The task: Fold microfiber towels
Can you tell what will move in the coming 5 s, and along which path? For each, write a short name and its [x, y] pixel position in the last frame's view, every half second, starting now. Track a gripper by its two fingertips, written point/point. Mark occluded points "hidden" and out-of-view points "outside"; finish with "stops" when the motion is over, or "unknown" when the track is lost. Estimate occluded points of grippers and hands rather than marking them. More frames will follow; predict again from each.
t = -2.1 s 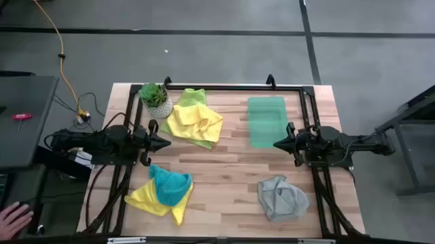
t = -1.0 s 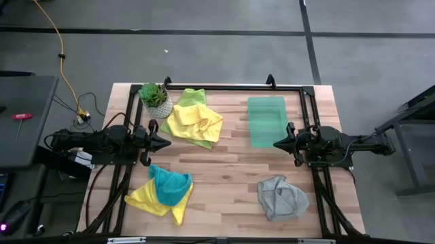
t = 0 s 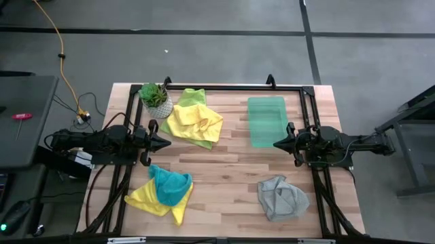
gray microfiber towel: [282, 199] [282, 199] [282, 199] [282, 199] [282, 199] [282, 199] [282, 199] [282, 199] [282, 199] [281, 197] [274, 194]
robot's left gripper: [171, 144]/[171, 144] [171, 144]/[171, 144] [171, 144]/[171, 144] [171, 144]/[171, 144] [171, 144]/[171, 144] [171, 141]/[171, 141] [172, 141]/[172, 141] [179, 146]/[177, 153] [191, 160]/[189, 170] [204, 175]/[201, 185] [217, 180]/[214, 189]
robot's right gripper: [273, 145]/[273, 145] [273, 145]/[273, 145] [273, 145]/[273, 145] [273, 143]/[273, 143] [276, 127]/[276, 127] [266, 138]/[266, 135] [270, 179]/[271, 173] [270, 192]/[271, 185] [271, 197]/[272, 191] [266, 194]/[266, 194] [237, 164]/[237, 164]

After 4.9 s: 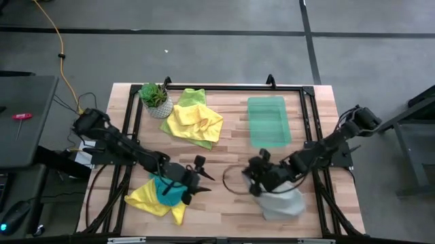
gray microfiber towel: [277, 195] [262, 188] [260, 187] [258, 186] stops
robot's right gripper: [241, 169]/[241, 169] [225, 166]/[225, 166] [242, 182]/[243, 175] [239, 185]/[240, 178] [237, 188]/[237, 181] [235, 187]/[236, 181] [235, 184]/[235, 184] [236, 183]/[236, 182] [231, 190]/[232, 184] [229, 188]/[230, 182] [227, 185]/[227, 185]

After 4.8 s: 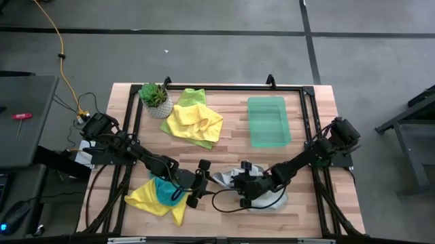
gray microfiber towel: [255, 186] [255, 186] [255, 186] [254, 186] [253, 185] [253, 184] [251, 181] [249, 173] [245, 161] [241, 153] [243, 151]
robot's left gripper: [218, 184]/[215, 193] [220, 177]/[218, 186] [220, 177]/[219, 186] [221, 173]/[221, 179] [212, 181]/[212, 182] [211, 184]/[211, 184] [211, 184]/[211, 184] [210, 161]/[210, 161] [206, 140]/[206, 140] [201, 125]/[201, 125] [193, 130]/[193, 130]
robot's right gripper: [230, 187]/[230, 183] [222, 186]/[222, 186] [219, 181]/[219, 181] [218, 181]/[218, 181] [238, 172]/[240, 167] [260, 169]/[263, 163] [259, 168]/[260, 166] [261, 158]/[261, 158] [266, 150]/[266, 150] [282, 135]/[282, 135] [283, 142]/[283, 142]

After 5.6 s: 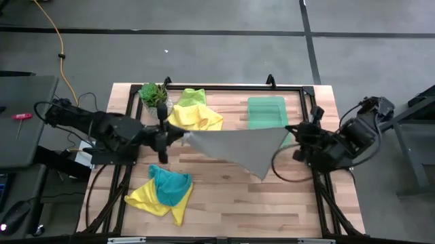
gray microfiber towel: [245, 148] [228, 144] [238, 161] [237, 171] [237, 180] [237, 189] [239, 194] [239, 193] [240, 191] [241, 190] [239, 183]
robot's left gripper: [191, 131]/[191, 131] [179, 139]/[179, 139] [194, 161]/[194, 161] [202, 200]/[202, 200] [199, 208]/[199, 208] [192, 214]/[191, 216] [196, 205]/[193, 213] [207, 184]/[206, 189] [208, 178]/[208, 178] [207, 168]/[207, 168] [209, 164]/[209, 164]
robot's right gripper: [285, 125]/[285, 125] [286, 124]/[286, 124] [290, 166]/[290, 166] [294, 204]/[294, 204] [288, 218]/[288, 218] [286, 218]/[287, 218] [282, 206]/[286, 197] [274, 168]/[277, 164] [270, 164]/[270, 164] [274, 163]/[274, 163] [283, 159]/[283, 159]

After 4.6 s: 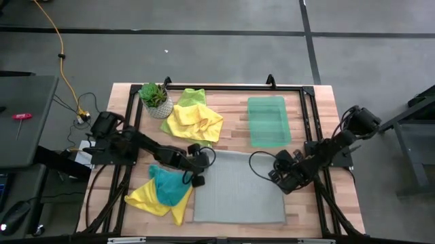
robot's left gripper: [207, 165]/[207, 165] [209, 166]/[209, 166] [192, 197]/[192, 197] [192, 213]/[188, 222] [188, 214]/[185, 223] [189, 215]/[189, 215] [189, 215]/[189, 215] [189, 214]/[189, 214] [189, 214]/[189, 214] [189, 214]/[189, 214] [193, 211]/[193, 211]
robot's right gripper: [277, 162]/[277, 162] [283, 159]/[283, 159] [270, 172]/[270, 172] [269, 170]/[269, 170] [270, 170]/[270, 170] [273, 180]/[273, 180] [280, 216]/[281, 214] [284, 223]/[285, 217] [282, 221]/[283, 216] [281, 218]/[281, 218] [281, 213]/[281, 213]

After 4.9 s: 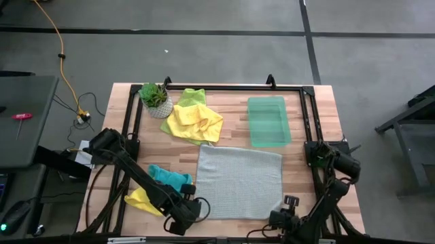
gray microfiber towel: [239, 182] [239, 179] [239, 175] [239, 166] [240, 162] stops
robot's left gripper: [192, 212]/[192, 212] [196, 205]/[196, 205] [199, 178]/[199, 178] [199, 154]/[199, 154] [197, 146]/[197, 146] [197, 144]/[197, 145] [200, 143]/[201, 150] [200, 169]/[198, 175] [200, 171]/[198, 177] stops
robot's right gripper: [281, 213]/[281, 213] [279, 207]/[279, 207] [279, 184]/[279, 184] [285, 156]/[285, 156] [284, 154]/[284, 154] [283, 153]/[283, 153] [277, 157]/[282, 151] [274, 190]/[277, 181] [272, 188]/[276, 179] [276, 183]/[278, 175] [279, 180]/[279, 173]

